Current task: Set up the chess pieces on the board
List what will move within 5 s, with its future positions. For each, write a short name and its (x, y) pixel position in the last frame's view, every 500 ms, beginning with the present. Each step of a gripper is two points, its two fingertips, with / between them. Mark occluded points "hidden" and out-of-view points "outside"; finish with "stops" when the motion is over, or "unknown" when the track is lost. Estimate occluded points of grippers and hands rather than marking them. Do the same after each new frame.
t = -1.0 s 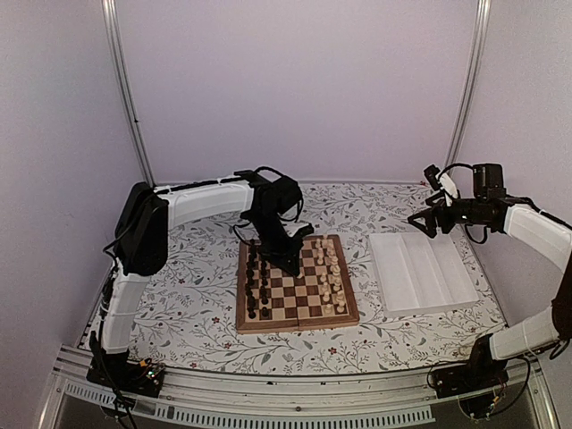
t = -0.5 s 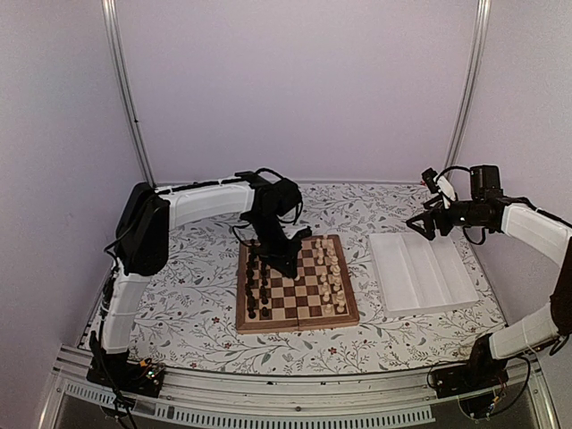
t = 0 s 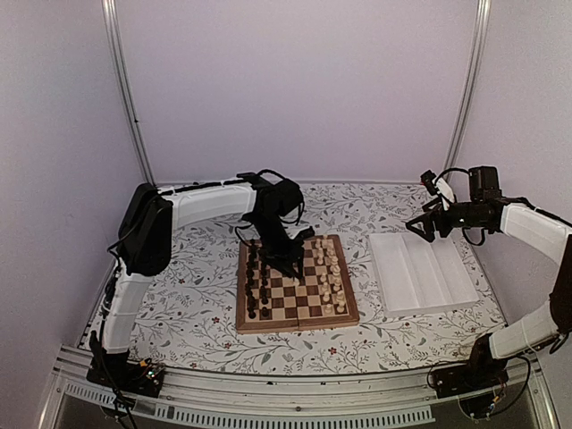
white chess pawn: (296, 280) (296, 280) (296, 280) (296, 280) hidden hidden hidden hidden hidden (321, 269) (321, 269)
robot's left gripper: (293, 277)/(301, 279) (291, 261)/(301, 270) (300, 265)/(307, 279) (295, 264)/(302, 274) (296, 278)/(300, 283) (307, 267)/(309, 270) (317, 265)/(318, 267) (321, 268)/(323, 270) (322, 268)/(325, 271) (320, 265)/(325, 270) (288, 209)/(298, 219)
robot's right gripper: (407, 225)/(424, 209) (407, 226)/(423, 209) (406, 228)/(422, 210) (406, 230)/(420, 211) (405, 232)/(418, 214) (405, 233)/(418, 215) (405, 234)/(418, 216) (405, 235)/(418, 217) (405, 235)/(417, 217) (405, 234)/(417, 216) (419, 190)/(441, 173)

